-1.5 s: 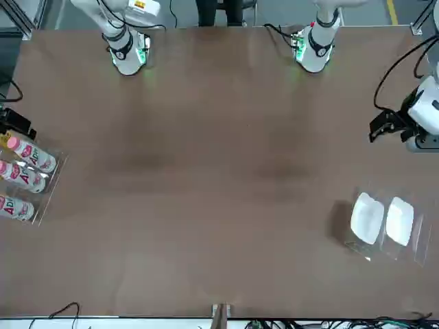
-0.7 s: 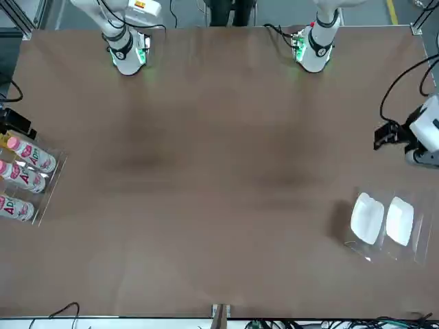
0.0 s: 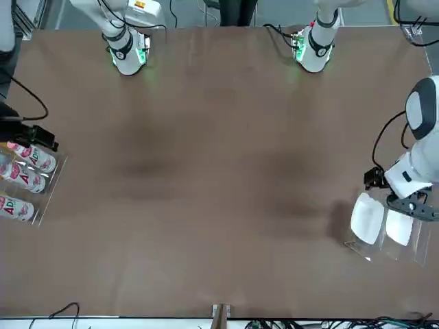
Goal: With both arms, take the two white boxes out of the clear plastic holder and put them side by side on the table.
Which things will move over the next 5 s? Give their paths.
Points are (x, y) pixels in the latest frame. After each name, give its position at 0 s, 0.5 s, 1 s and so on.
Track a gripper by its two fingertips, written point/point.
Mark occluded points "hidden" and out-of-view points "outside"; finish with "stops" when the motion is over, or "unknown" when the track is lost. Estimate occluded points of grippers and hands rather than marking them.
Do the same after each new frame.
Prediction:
white box: (367, 218) (367, 218) (367, 218) (367, 219) (362, 218) (339, 211) (299, 193) (263, 177) (236, 168) (213, 161) (208, 160)
left gripper: (55, 151)/(58, 145) (90, 156)/(92, 147) (126, 160)/(126, 149) (156, 162)/(156, 151) (178, 163)/(179, 154) (182, 164)/(183, 154) stops
right gripper: (366, 190)/(366, 179) (360, 202)/(366, 193) (355, 213)/(366, 207) (356, 218)/(369, 213) (356, 217)/(368, 212) (333, 208)/(344, 205) (293, 190)/(304, 188) (257, 174)/(268, 172) (231, 164)/(241, 161) (209, 156)/(219, 153) (202, 166)/(219, 164)

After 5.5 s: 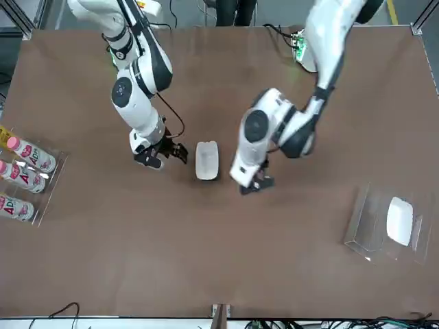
white box: (207, 160) (207, 160) (207, 160) (207, 160) (207, 160) (207, 160) (207, 160) (207, 163) (200, 172) (187, 185) (175, 198)
white box: (400, 221) (400, 221) (400, 221) (400, 221) (400, 221) (396, 221) (403, 222) (361, 211) (322, 198) (283, 185) (252, 177)
left gripper: (186, 164)/(187, 153) (196, 163)/(198, 151) (201, 161)/(204, 149) (203, 161)/(206, 149) (204, 163)/(206, 152) (203, 164)/(206, 152) (202, 163)/(206, 151) (200, 163)/(205, 154) (191, 170)/(196, 162) (178, 181)/(182, 174) (165, 192)/(169, 186)
right gripper: (244, 193)/(259, 188) (301, 191)/(304, 182) (361, 205)/(372, 202) (388, 215)/(404, 214) (393, 219)/(407, 217) (390, 220)/(403, 218) (398, 220)/(411, 218) (355, 209)/(368, 207) (315, 195)/(327, 193) (277, 181)/(289, 177) (246, 171)/(257, 167)

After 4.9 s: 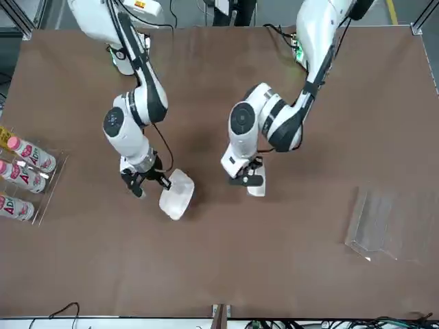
white box: (177, 195) (166, 209) (155, 223) (154, 234) (155, 240) (156, 243) stops
white box: (257, 178) (234, 171) (212, 164) (202, 164) stops
left gripper: (167, 190)/(171, 184) (158, 202)/(163, 197) (149, 214)/(156, 210) (149, 224)/(157, 221) (151, 229)/(158, 227) (152, 232)/(160, 230) (155, 231)/(161, 230) (154, 229)/(160, 228) (154, 230)/(160, 230) (152, 231)/(158, 232) (152, 224)/(158, 224)
right gripper: (250, 172)/(261, 168) (229, 165)/(240, 161) (208, 158)/(218, 155) (200, 159)/(212, 156) (215, 176)/(221, 169) (239, 189)/(239, 178) (294, 180)/(293, 169) (324, 158)/(323, 146) (355, 154)/(355, 141) (360, 152)/(359, 139) (360, 152)/(359, 139)

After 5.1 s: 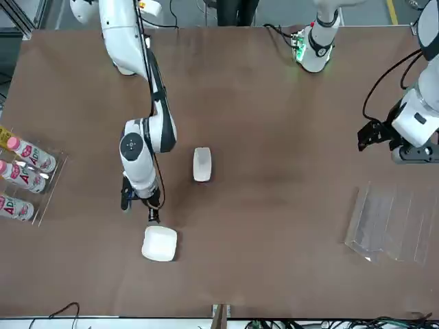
white box: (202, 164) (202, 164) (202, 164) (202, 164) (202, 164) (202, 164) (202, 164) (202, 165) (201, 165) (191, 168) (168, 184)
left gripper: (152, 223)/(158, 223) (162, 214)/(167, 210) (174, 201)/(178, 194) (187, 187)/(190, 177) (195, 178)/(197, 168) (199, 171)/(203, 163) (199, 169)/(203, 162) (199, 170)/(203, 163) (196, 169)/(200, 163) (182, 174)/(186, 167) (157, 188)/(161, 181)
right gripper: (360, 151)/(359, 138) (361, 149)/(360, 137) (361, 149)/(360, 136) (361, 149)/(361, 136) (362, 148)/(362, 136) (363, 148)/(363, 135) (362, 147)/(361, 134) (362, 147)/(361, 134) (361, 145)/(361, 133) stops

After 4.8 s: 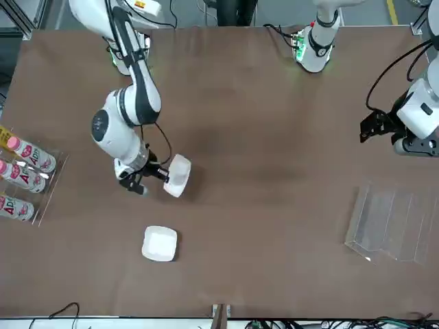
white box: (178, 175) (154, 196) (130, 217) (109, 235) (115, 235) (123, 233) (126, 232) stops
left gripper: (167, 182)/(169, 175) (143, 198)/(148, 191) (119, 213)/(126, 208) (99, 226)/(108, 223) (106, 226)/(114, 223) (114, 225)/(121, 222) (117, 224)/(124, 221) stops
right gripper: (361, 143)/(361, 130) (362, 143)/(362, 130) (362, 143)/(362, 131) (362, 143)/(362, 131) (362, 143)/(362, 131) (364, 143)/(363, 130) (371, 144)/(371, 132) stops

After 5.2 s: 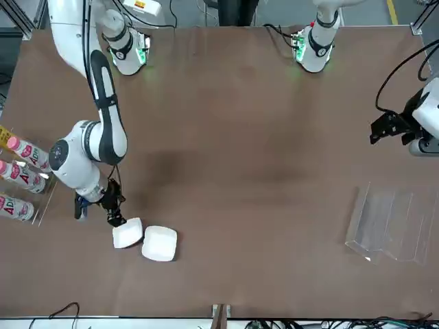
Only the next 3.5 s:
left gripper: (115, 227)/(126, 221) (121, 218)/(128, 212) (127, 209)/(131, 202) (122, 200)/(125, 193) (111, 192)/(113, 185) (99, 184)/(102, 177) (75, 166)/(77, 158) (56, 150)/(58, 142)

